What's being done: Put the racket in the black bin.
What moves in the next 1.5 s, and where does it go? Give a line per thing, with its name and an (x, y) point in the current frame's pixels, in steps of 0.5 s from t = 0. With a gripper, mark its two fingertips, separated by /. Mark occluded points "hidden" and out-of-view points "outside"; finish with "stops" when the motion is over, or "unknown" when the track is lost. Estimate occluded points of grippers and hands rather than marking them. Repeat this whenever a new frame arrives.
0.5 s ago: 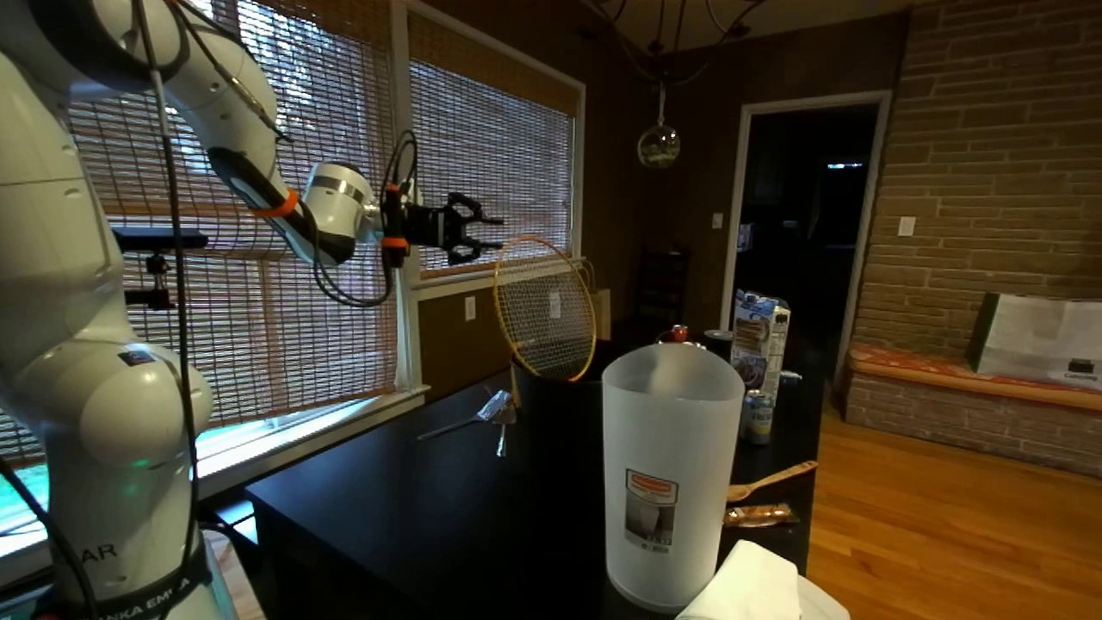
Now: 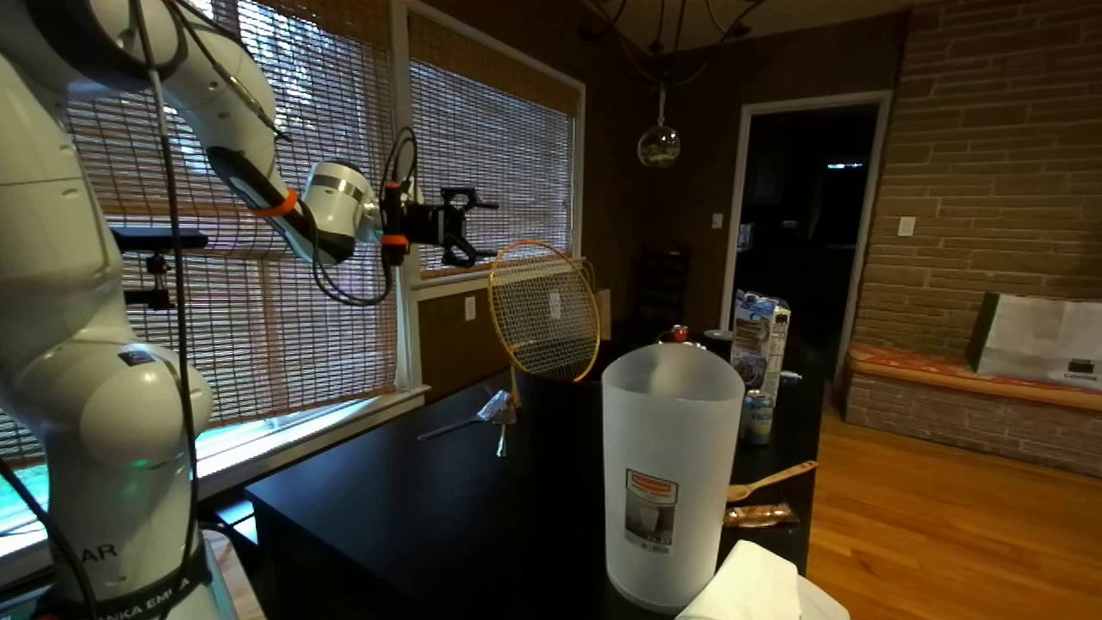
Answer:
gripper: (498, 207)/(497, 250) (501, 206)/(498, 251) (516, 179)/(511, 223) (516, 175)/(511, 210)

